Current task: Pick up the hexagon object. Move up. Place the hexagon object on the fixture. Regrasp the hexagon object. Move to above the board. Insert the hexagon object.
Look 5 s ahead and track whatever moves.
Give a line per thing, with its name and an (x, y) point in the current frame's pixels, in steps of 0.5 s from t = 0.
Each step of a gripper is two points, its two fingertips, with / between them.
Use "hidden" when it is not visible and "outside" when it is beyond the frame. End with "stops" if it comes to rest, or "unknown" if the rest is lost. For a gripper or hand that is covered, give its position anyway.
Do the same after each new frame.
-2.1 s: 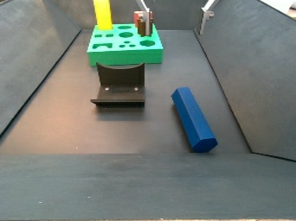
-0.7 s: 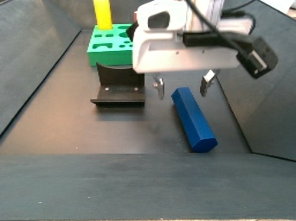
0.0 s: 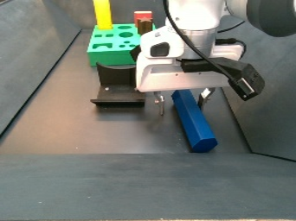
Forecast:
blue hexagonal peg: (193, 119) (191, 119) (189, 117) (191, 109) (193, 96) (198, 75) (203, 52) (191, 36) (161, 35) (140, 32) (126, 27)
gripper: (164, 111)/(197, 109) (174, 111)/(189, 110) (173, 109)/(187, 108) (172, 104)/(187, 103) (175, 90)/(191, 89) (176, 72)/(193, 72) (180, 48)/(200, 47) (170, 35)/(189, 36) (148, 33)/(165, 34) (130, 33)/(147, 35) (116, 19)/(133, 21)

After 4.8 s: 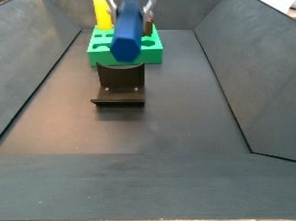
blue hexagonal peg: (128, 27) (124, 26) (122, 26) (123, 29) (124, 41) (123, 54) (121, 65) stops
gripper: (122, 30)/(139, 31) (111, 17)/(128, 18) (112, 15)/(129, 15) (113, 12)/(130, 12) (115, 21)/(131, 21) (116, 46)/(131, 46) (110, 56)/(136, 55) (104, 39)/(137, 39) (100, 13)/(137, 13) outside outside

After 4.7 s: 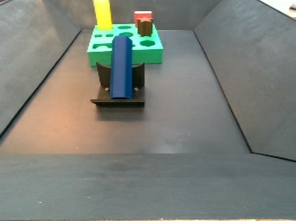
blue hexagonal peg: (121, 67) (121, 67) (121, 67) (121, 67) (121, 67) (121, 67) (121, 67) (121, 67) (121, 58) (120, 43) (119, 27)
gripper: outside outside outside outside outside outside (99, 12)/(137, 9) (102, 39)/(137, 37) (111, 57)/(131, 56) (113, 42)/(128, 40) (110, 14)/(127, 13)

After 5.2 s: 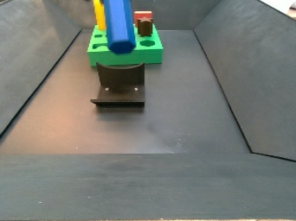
blue hexagonal peg: (119, 17) (130, 2) hidden hidden hidden hidden (152, 4) (148, 14) (145, 23) (144, 27) (144, 29)
gripper: (108, 1)/outside outside outside outside outside outside outside outside (139, 2)/(151, 2) (138, 15)/(149, 16) (137, 17)/(149, 17)

